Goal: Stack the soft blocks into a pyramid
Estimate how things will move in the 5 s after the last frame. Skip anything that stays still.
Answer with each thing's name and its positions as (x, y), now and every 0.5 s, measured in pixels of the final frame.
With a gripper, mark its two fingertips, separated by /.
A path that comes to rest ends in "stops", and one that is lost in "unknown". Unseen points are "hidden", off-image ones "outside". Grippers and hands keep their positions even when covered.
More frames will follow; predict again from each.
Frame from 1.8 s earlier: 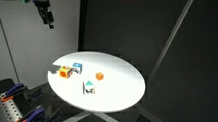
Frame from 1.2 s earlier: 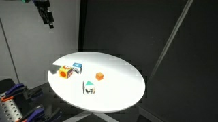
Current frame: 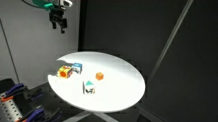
gripper: (63, 34)/(55, 30) (71, 39)/(63, 35) (76, 45)/(69, 41) (80, 51)/(73, 48) (81, 54)/(74, 50) (80, 55)/(73, 52) (80, 60)/(71, 57) (81, 62)/(72, 59) (82, 64)/(73, 62) (82, 67)/(73, 64) (81, 68)/(75, 66)

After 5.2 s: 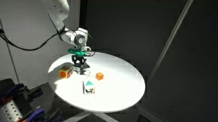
blue and white soft block: (78, 69) (79, 69) (79, 67) (78, 66) (77, 68) (75, 69) (75, 69) (74, 71) (74, 73) (74, 75) (74, 76)
gripper: (81, 68)/(76, 66) (81, 66)/(78, 65) (81, 65)/(79, 64) (80, 65)/(78, 64) (78, 66)/(76, 65) (77, 66)/(75, 66) (76, 67)/(74, 67) (76, 69)/(74, 68) (78, 70)/(71, 68) (79, 69)/(70, 66) (79, 69)/(70, 66)

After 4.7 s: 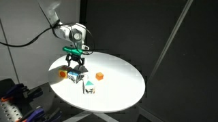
gripper: (79, 69)/(70, 66) (79, 68)/(71, 64) (83, 67)/(77, 62) (92, 70)/(88, 64) (91, 74)/(89, 68) (91, 75)/(88, 68) (90, 79)/(88, 72) (90, 83)/(88, 76) (88, 84)/(86, 77) (87, 86)/(86, 78) (88, 87)/(86, 80)

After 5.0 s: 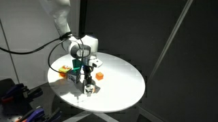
soft block with teal triangle: (89, 87) (89, 87) (89, 88) (89, 87) (87, 85) (83, 79) (78, 76) (75, 74) (72, 72) (70, 68) (71, 67)
gripper: (88, 87)/(86, 80) (89, 87)/(87, 80) (91, 89)/(88, 83) (91, 88)/(88, 84) (88, 85)/(86, 82) (84, 78)/(82, 76) (80, 74)/(77, 73) (76, 72)/(74, 71) (74, 70)/(71, 68) (72, 67)/(69, 66) (72, 65)/(70, 64)

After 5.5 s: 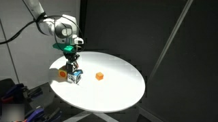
gripper: (73, 65)/(71, 64) (74, 67)/(69, 65) (77, 68)/(69, 64) (77, 69)/(69, 65) (75, 65)/(67, 62) (74, 63)/(67, 59) (74, 64)/(66, 60) (75, 61)/(68, 57) (73, 60)/(66, 55) (67, 58)/(58, 54) (63, 50)/(54, 46)

